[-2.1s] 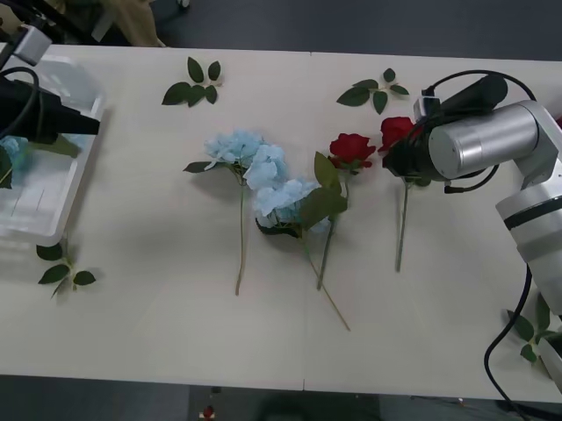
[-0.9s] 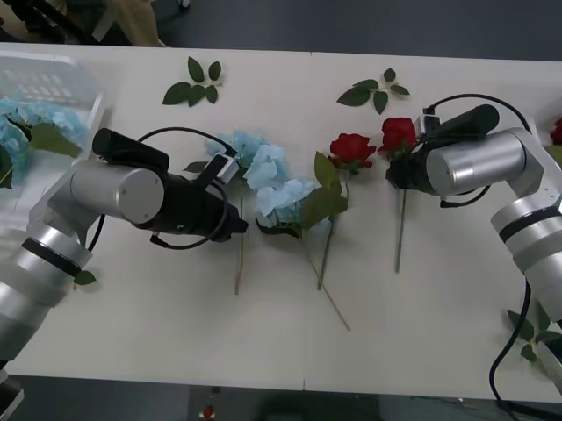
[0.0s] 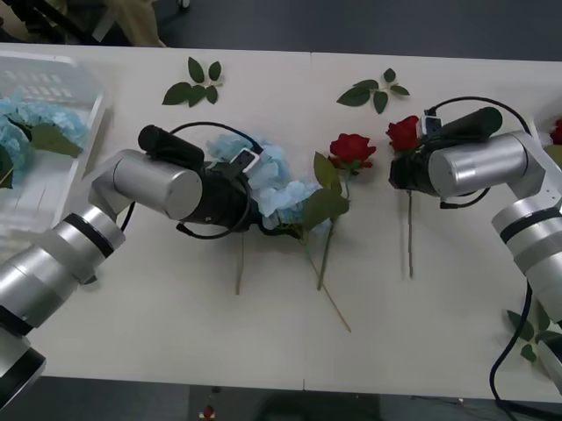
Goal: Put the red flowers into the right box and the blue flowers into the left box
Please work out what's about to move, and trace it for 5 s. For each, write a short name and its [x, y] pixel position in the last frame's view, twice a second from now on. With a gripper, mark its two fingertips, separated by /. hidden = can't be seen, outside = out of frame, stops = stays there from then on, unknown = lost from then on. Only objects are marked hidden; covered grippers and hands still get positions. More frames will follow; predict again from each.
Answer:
red rose: [407, 181] [454, 151] [551, 92] hidden hidden hidden hidden hidden hidden hidden hidden
blue hydrangea: [245, 185] [250, 182] [232, 154] [99, 112] [14, 109] [8, 150] [11, 167] [21, 187] stops
robot's left gripper: [260, 216]/[241, 202] [250, 207]/[248, 206] [225, 174]/[225, 174] [79, 120]/[79, 120] outside outside outside outside [82, 154]/[65, 120] [155, 163]/[133, 133] [202, 161]/[178, 136]
robot's right gripper: [405, 176]/[406, 176] [452, 149]/[453, 149] [556, 104]/[557, 104] outside outside outside outside outside outside [524, 145]/outside [471, 153]/[511, 159]

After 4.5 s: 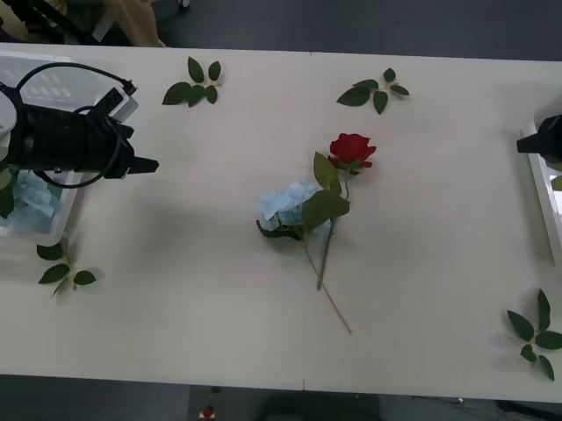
robot's left gripper: [155, 163]/[133, 133] [202, 161]/[178, 136] [244, 176]/[225, 156] [225, 188]/[207, 157] [250, 163]/[234, 130] [239, 172]/[230, 134] stops
robot's right gripper: [524, 145]/outside [471, 153]/[511, 159] [435, 150]/[470, 164] [396, 141]/[431, 153] [370, 162]/[405, 167] [339, 172]/[374, 176] [326, 185]/[361, 186] [321, 188]/[354, 191] [319, 185]/[352, 188] [323, 182]/[346, 183] [335, 184]/[335, 184]

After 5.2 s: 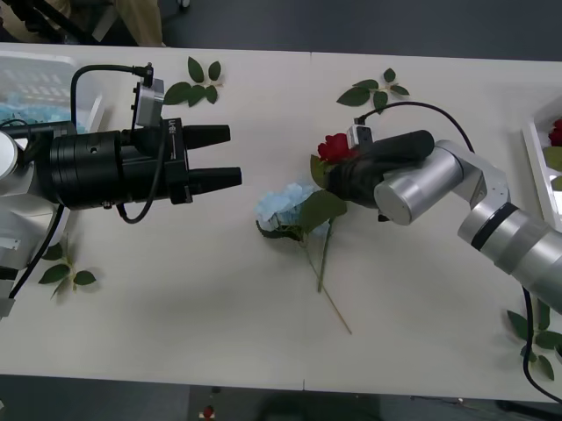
red rose with leaves: [335, 192] [390, 164] [445, 135] hidden hidden hidden hidden hidden hidden hidden hidden
robot's right gripper: [335, 184]/[336, 184] [376, 160]/[377, 160] [438, 128]/[439, 128] [550, 116]/[551, 116] outside outside outside outside outside outside [499, 187]/[539, 165]

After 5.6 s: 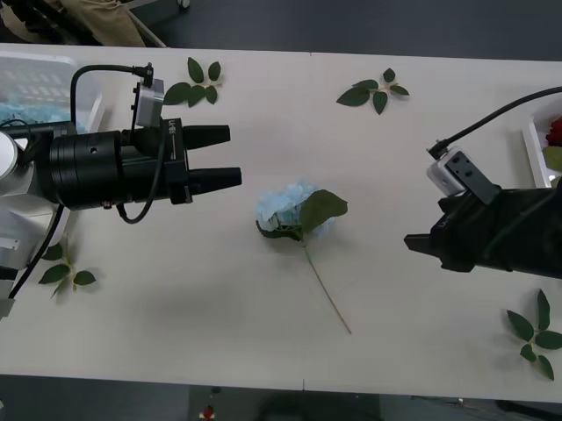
blue hydrangea with large leaf: [302, 232] [302, 232] [302, 232] [302, 232] [302, 232] [302, 232] [302, 232] [305, 226] [309, 218] [316, 203] [334, 160]
robot's right gripper: [409, 239]/[438, 208] [358, 261]/[387, 231] [321, 265]/[354, 242] [309, 260]/[341, 240] [296, 256]/[328, 240] [295, 260]/[327, 243] [287, 257]/[318, 243] [292, 260]/[321, 247] [305, 253]/[305, 253] [317, 226]/[317, 226] [345, 167]/[345, 167]

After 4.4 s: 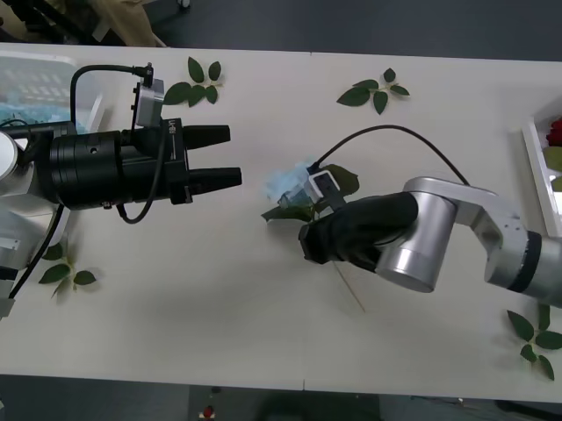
blue hydrangea with large leaf: [313, 212] [331, 168] [349, 125] [367, 81] [351, 74] [338, 68] [334, 71] [319, 74] [281, 74] [187, 58] [83, 33]
robot's left gripper: [239, 172]/[230, 135] [239, 172]/[230, 135] [239, 172]/[230, 135] [239, 172]/[230, 135] [236, 180]/[232, 151] [274, 206]/[264, 181] [306, 198]/[296, 179] [304, 186]/[304, 186] [297, 176]/[297, 176] [197, 161]/[197, 161] [66, 122]/[66, 122]
robot's right gripper: [310, 237]/[311, 236] [343, 176]/[343, 176] [353, 126]/[353, 126] [325, 113]/[326, 113] [300, 103]/[300, 103] [292, 101]/[293, 101] [287, 105]/[287, 105] [284, 105]/[284, 105] [272, 108]/[295, 103] [269, 110]/[301, 102] [317, 119]/[348, 104]

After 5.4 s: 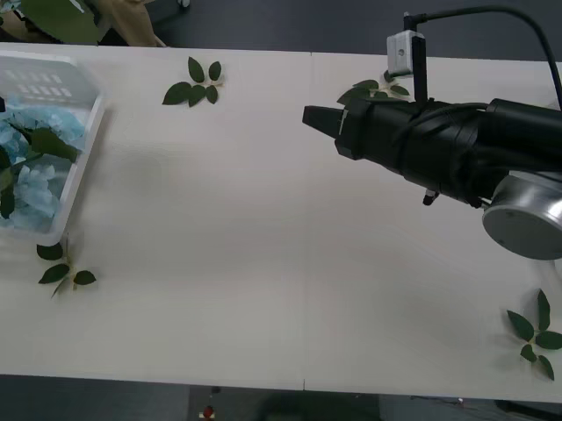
blue hydrangea with large leaf: [37, 19] [19, 75] [11, 62] [14, 82] [16, 95] stops
robot's left gripper: [1, 102]/[0, 102] outside outside outside outside outside [50, 85]/[22, 53] [181, 159]/[156, 135] [224, 206]/[213, 168] [259, 219]/[252, 178] [260, 218]/[252, 177]
robot's right gripper: [307, 110]/[343, 110] [333, 127]/[357, 111] [367, 181]/[377, 149] [404, 197]/[408, 162] [427, 208]/[428, 178] [428, 209]/[429, 179] [424, 212]/[422, 181] [377, 239]/[377, 205] stops

